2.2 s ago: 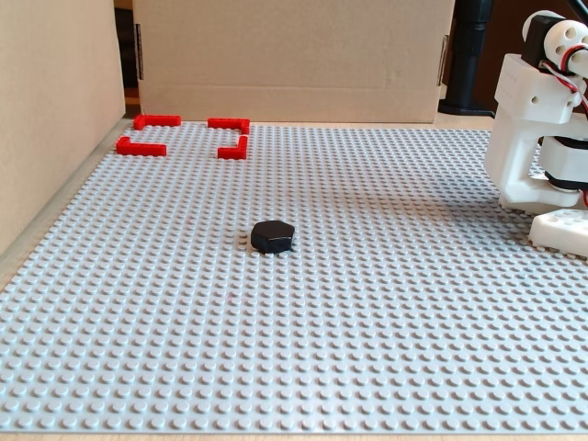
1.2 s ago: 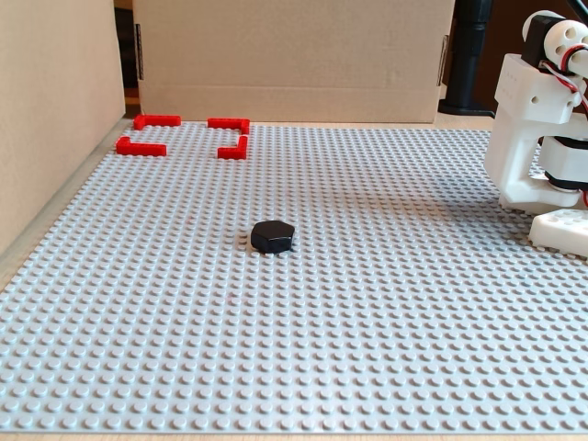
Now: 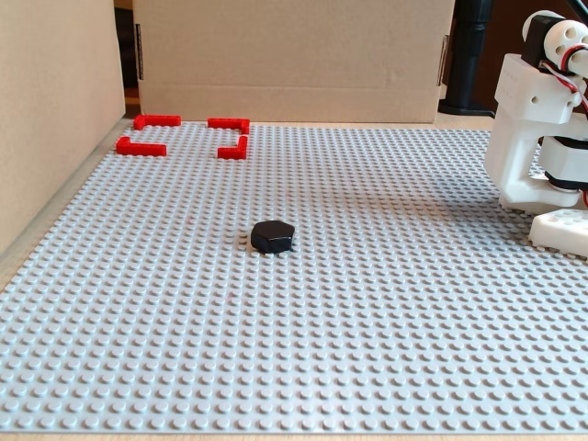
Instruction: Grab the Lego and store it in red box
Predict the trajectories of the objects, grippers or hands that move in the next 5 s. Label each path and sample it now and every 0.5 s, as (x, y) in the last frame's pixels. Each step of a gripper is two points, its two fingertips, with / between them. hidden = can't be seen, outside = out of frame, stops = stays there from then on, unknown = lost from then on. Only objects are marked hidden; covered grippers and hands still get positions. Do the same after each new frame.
black hexagonal Lego piece: (273, 236) (273, 236) (273, 236) (273, 236) (273, 236) (273, 236) (273, 236) (273, 236) (273, 236) (305, 237) (359, 239)
white robot gripper: outside outside outside outside (282, 104)/(262, 90) (266, 153)/(249, 139) (271, 207)/(256, 190) (290, 235)/(274, 216) (283, 242)/(269, 223) (288, 225)/(271, 206) (307, 195)/(285, 179)

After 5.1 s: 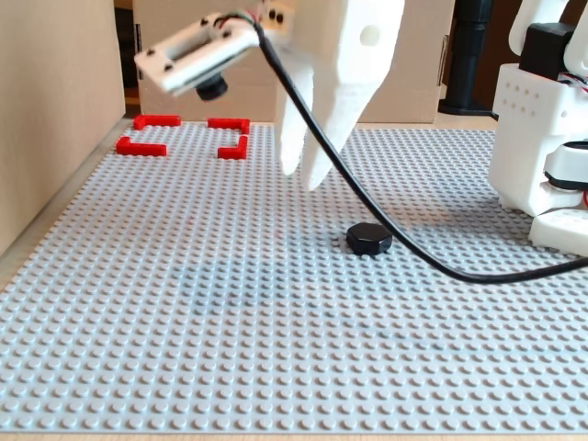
black hexagonal Lego piece: (369, 239) (369, 239) (369, 239) (369, 239) (370, 240) (353, 211) (323, 162) (267, 26) hidden (193, 13) (203, 61)
white robot gripper: (311, 189)/(288, 174) (364, 193)/(335, 175) (374, 207)/(344, 185) (377, 237)/(348, 215) (385, 253)/(353, 229) (370, 229)/(339, 207) (340, 180)/(313, 159) (282, 43)/(264, 25) outside (187, 24)/(199, 11) (195, 69)/(209, 58)

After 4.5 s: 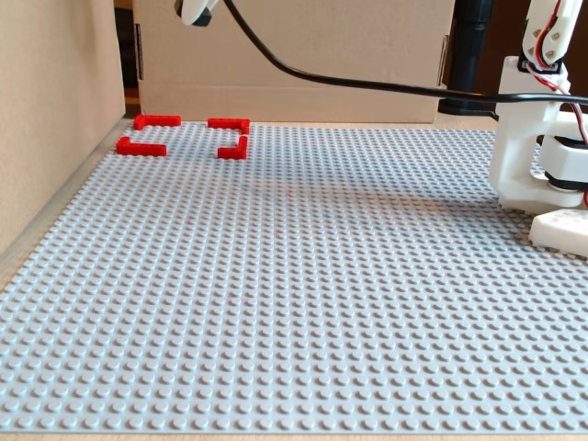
black hexagonal Lego piece: (193, 13) (203, 61) (213, 109) (219, 138) stops
white robot gripper: (187, 24)/(199, 11) (195, 69)/(209, 58) (203, 114)/(218, 104) (208, 141)/(223, 132) outside outside outside outside outside outside outside

